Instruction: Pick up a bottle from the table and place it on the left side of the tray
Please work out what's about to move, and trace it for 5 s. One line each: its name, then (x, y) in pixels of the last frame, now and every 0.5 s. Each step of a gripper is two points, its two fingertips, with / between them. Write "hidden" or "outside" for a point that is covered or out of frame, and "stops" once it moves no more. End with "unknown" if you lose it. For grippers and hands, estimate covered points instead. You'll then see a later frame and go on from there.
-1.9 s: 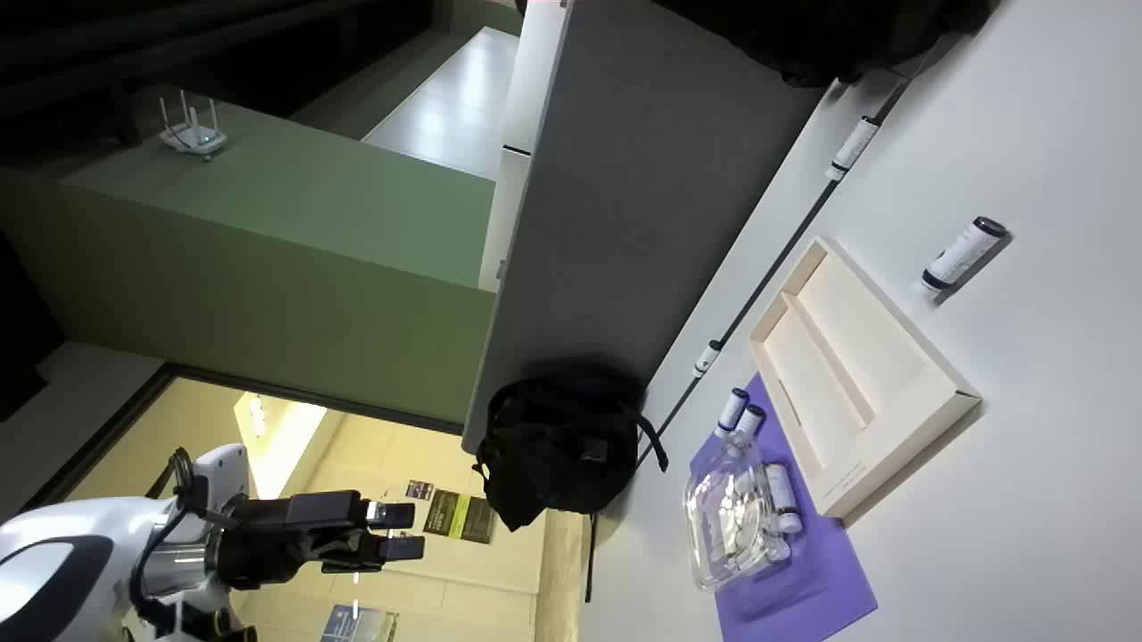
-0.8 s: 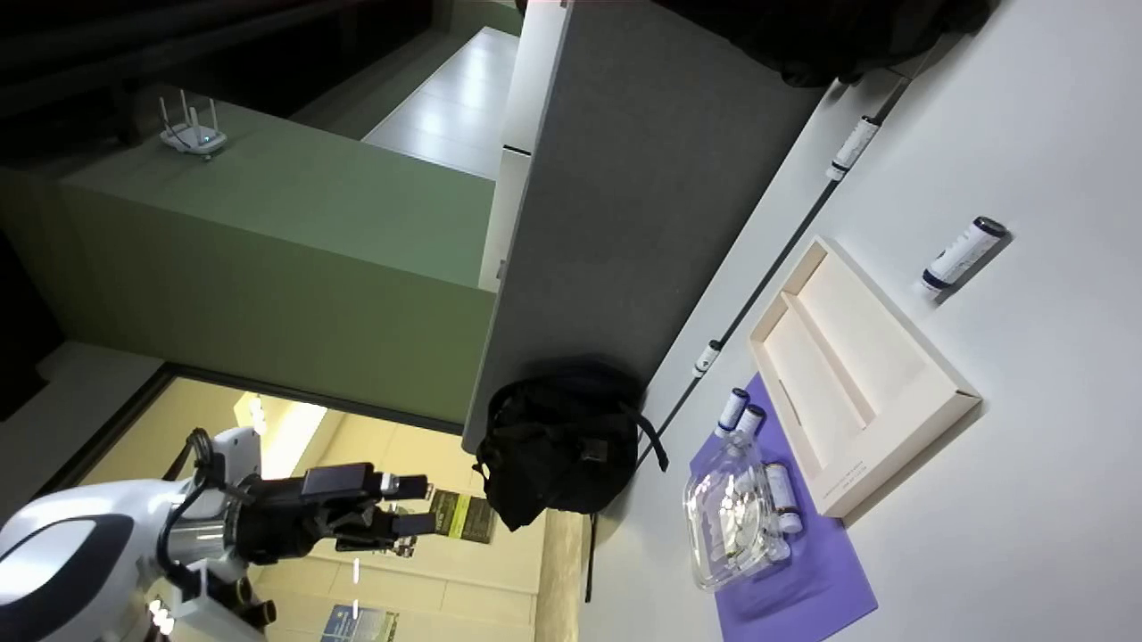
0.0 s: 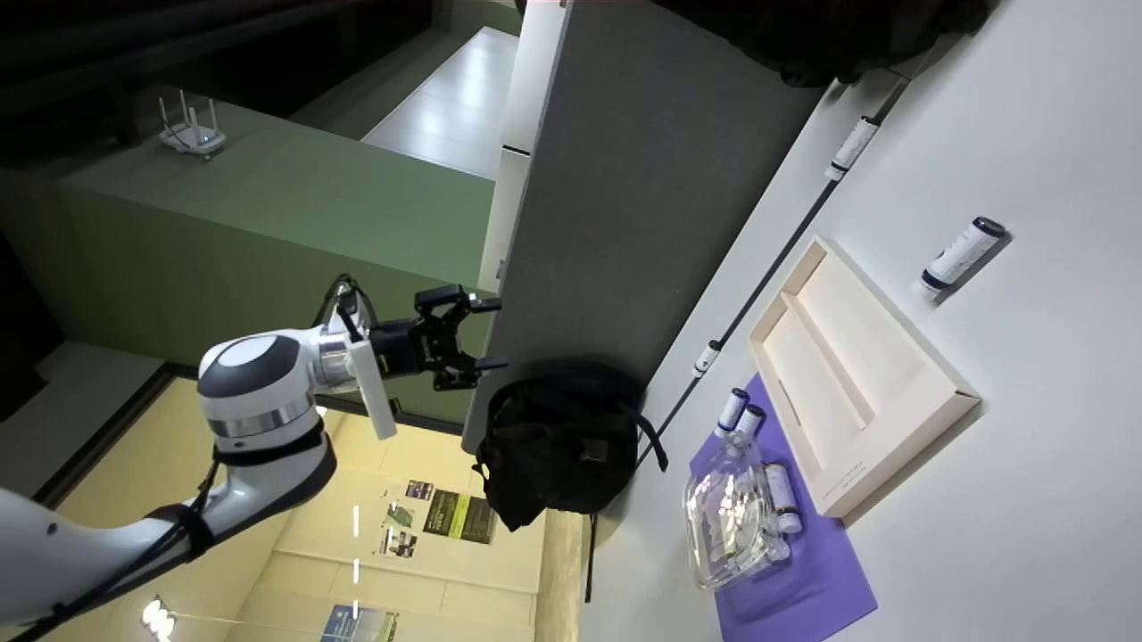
gripper: (499, 304)/(505, 357) (508, 291)/(514, 343) (507, 291)/(513, 343) (534, 297)/(536, 351) (586, 321)/(586, 369) (604, 331)/(606, 376) (613, 319)/(618, 363) (652, 303)/(655, 343) (668, 301)/(678, 338) (703, 327)/(718, 360) (708, 340)/(724, 373)

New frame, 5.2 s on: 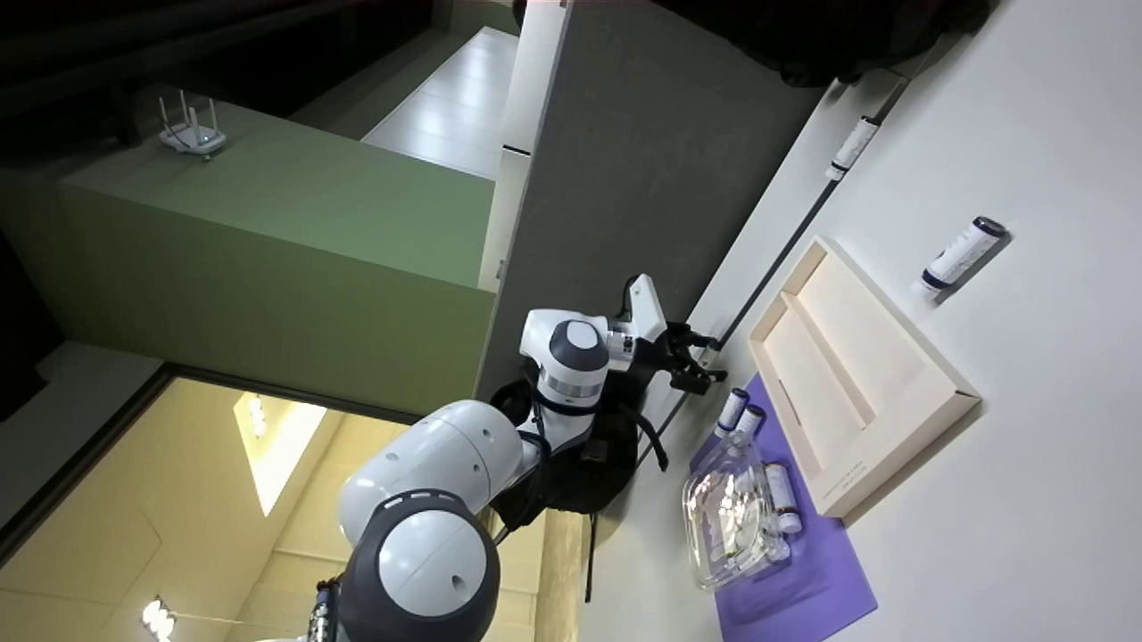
small white bottle with dark bands: (707, 358) (707, 358) (691, 345) (674, 331) (696, 325) (742, 333) (756, 337) (764, 336) (769, 336) (766, 328) (760, 314)
gripper: (712, 345)/(726, 376) (713, 347)/(720, 363) (719, 343)/(724, 358) (653, 315)/(651, 332) (721, 305)/(720, 323) (746, 313)/(744, 333) (787, 320)/(788, 338) (782, 307)/(788, 324) (757, 323)/(758, 353) (694, 308)/(695, 340) (709, 349)/(710, 363)

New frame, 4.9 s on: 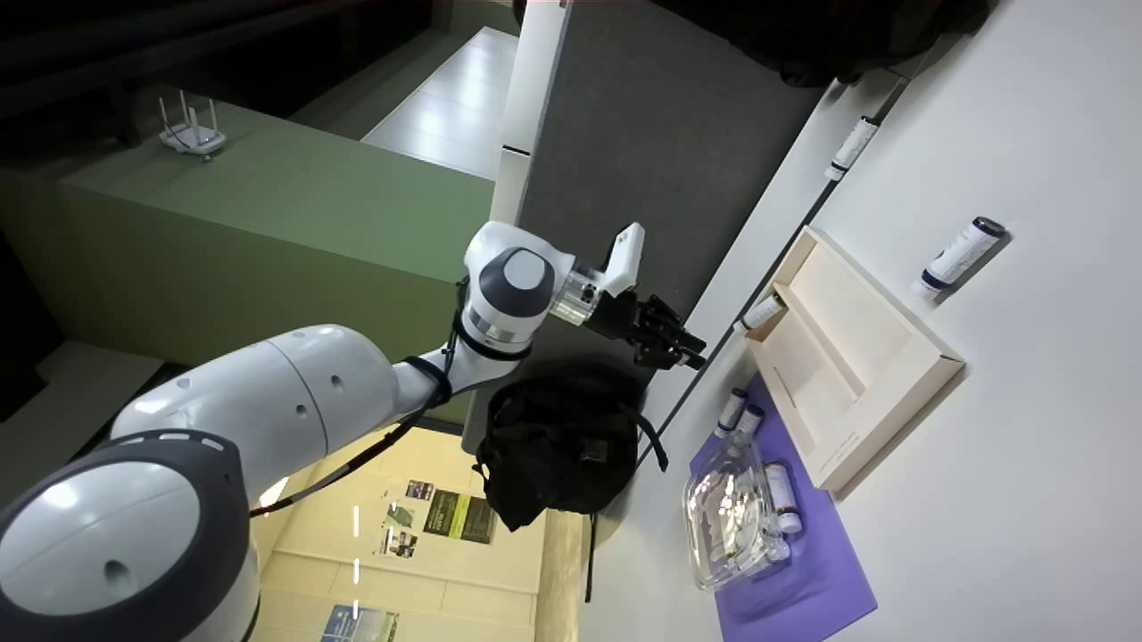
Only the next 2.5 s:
gripper: (701, 346)/(701, 365) (719, 353)/(720, 358) (717, 345)/(719, 351) (741, 331)/(742, 336) (740, 311)/(742, 317) unknown

